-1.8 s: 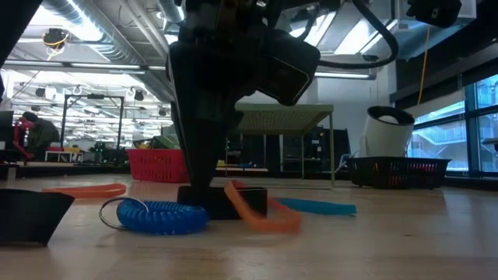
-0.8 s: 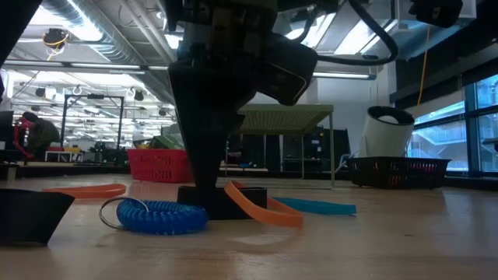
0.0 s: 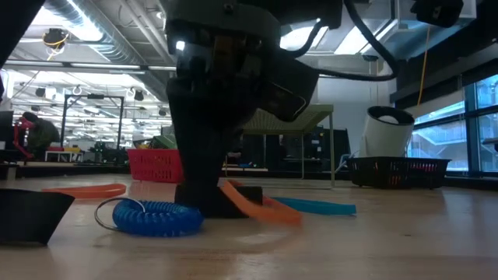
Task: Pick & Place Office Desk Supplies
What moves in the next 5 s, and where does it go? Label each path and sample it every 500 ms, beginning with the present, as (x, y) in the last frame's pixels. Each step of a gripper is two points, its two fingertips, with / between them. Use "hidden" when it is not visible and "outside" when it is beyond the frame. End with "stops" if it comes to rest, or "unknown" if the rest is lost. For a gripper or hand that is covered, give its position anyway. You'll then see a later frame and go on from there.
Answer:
black wristband: (219, 201) (212, 198) (195, 154) (197, 113) (153, 150) (107, 176) hidden hidden hidden hidden hidden
orange rubber band: (261, 205) (252, 200) (216, 179) (207, 135) (176, 175) (176, 206) stops
robot's left gripper: (195, 219)/(195, 220) (180, 215)/(180, 215) (173, 162)/(173, 162) (177, 125)/(177, 125) (134, 164)/(134, 164) (98, 164)/(98, 164) (259, 42)/(259, 42) outside outside outside outside
robot's right gripper: outside/(414, 11) outside/(416, 9) outside/(416, 9) outside/(416, 9) outside/(414, 7) outside outside outside outside outside outside

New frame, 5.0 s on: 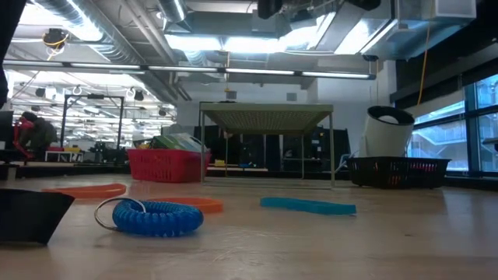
black wristband: hidden hidden (380, 97) (384, 143) (384, 162) hidden hidden hidden hidden hidden hidden
robot's left gripper: outside outside (268, 6)/outside (267, 66)/(270, 54) (274, 60)/(276, 45) (255, 34)/(254, 10) outside (166, 22)/outside (179, 70)/(150, 54) (181, 193)/(150, 193) (178, 247)/(140, 258)
robot's right gripper: outside (338, 8)/(338, 9) (372, 110)/(372, 110) (378, 144)/(378, 144) (378, 161)/(379, 161) (379, 159)/(386, 162) (378, 139)/(390, 143) (368, 117)/(377, 122) (343, 73)/(352, 83) (347, 62)/(355, 73) (349, 61)/(356, 72)

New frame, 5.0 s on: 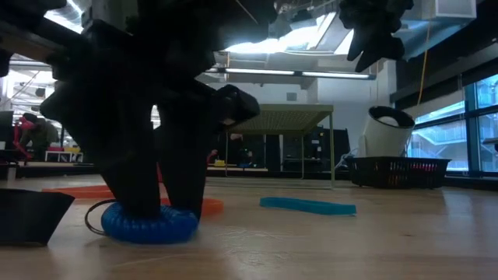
blue coil keychain: (145, 222) (151, 219) (209, 95) (154, 6) hidden hidden hidden hidden hidden hidden hidden
robot's left gripper: (178, 247)/(140, 258) (172, 236)/(170, 236) (229, 103)/(229, 103) (171, 16)/(171, 16) outside outside outside outside outside (22, 123)/outside (9, 121)/outside

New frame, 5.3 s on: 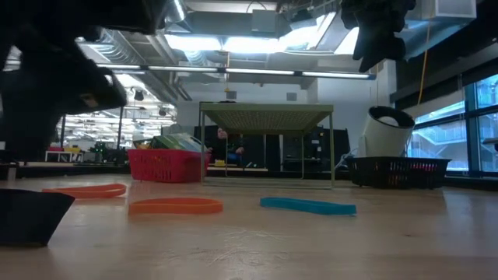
wide black band: (30, 217) (30, 217) (51, 189) (99, 128) (163, 67) (274, 16) hidden hidden hidden hidden hidden
robot's left gripper: (18, 158)/outside (60, 182)/(6, 167) outside outside (195, 63)/(195, 63) (305, 20)/(305, 20) outside outside outside outside outside
robot's right gripper: (355, 61)/(361, 72) (356, 59)/(362, 71) (359, 56)/(363, 69) (360, 52)/(365, 67) (356, 17)/(360, 36) outside outside outside outside outside (344, 15)/(344, 15)

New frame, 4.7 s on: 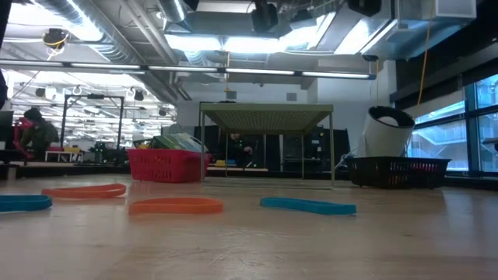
wide black band: hidden hidden (383, 110) (388, 135) (391, 156) (394, 162) hidden hidden hidden hidden hidden
robot's left gripper: outside outside (182, 79)/(181, 72) (179, 77)/(179, 70) (174, 81)/(175, 75) (174, 86)/(174, 81) (173, 84)/(173, 79) (182, 80)/(180, 72) (199, 159)/(194, 154) (195, 190)/(187, 189) (195, 190)/(185, 191)
robot's right gripper: outside (360, 56)/(360, 56) (374, 118)/(374, 119) (379, 139)/(379, 139) (382, 148)/(383, 148) (382, 147)/(392, 151) (383, 147)/(396, 151) (384, 134)/(393, 140) (366, 51)/(374, 64) (369, 35)/(376, 50) (370, 32)/(376, 48)

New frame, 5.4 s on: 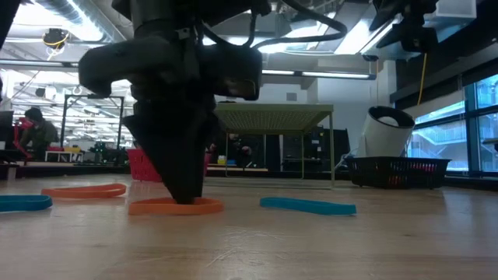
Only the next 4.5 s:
orange rubber band: (176, 206) (179, 204) (211, 107) (239, 44) (255, 24) (262, 18) (265, 15) (268, 12) (278, 6) (340, 35)
robot's left gripper: (189, 215)/(182, 218) (185, 210)/(185, 210) (221, 107)/(221, 107) (241, 34)/(241, 34) (258, 19)/(258, 19) (263, 15)/(263, 15) (267, 7)/(267, 7) outside outside outside
robot's right gripper: (370, 31)/(377, 47) (371, 30)/(377, 46) (367, 13)/(371, 32) outside outside/(301, 5) outside/(283, 16) outside/(278, 24) (271, 11)/(272, 16) (271, 3)/(271, 3) (320, 17)/(320, 18)

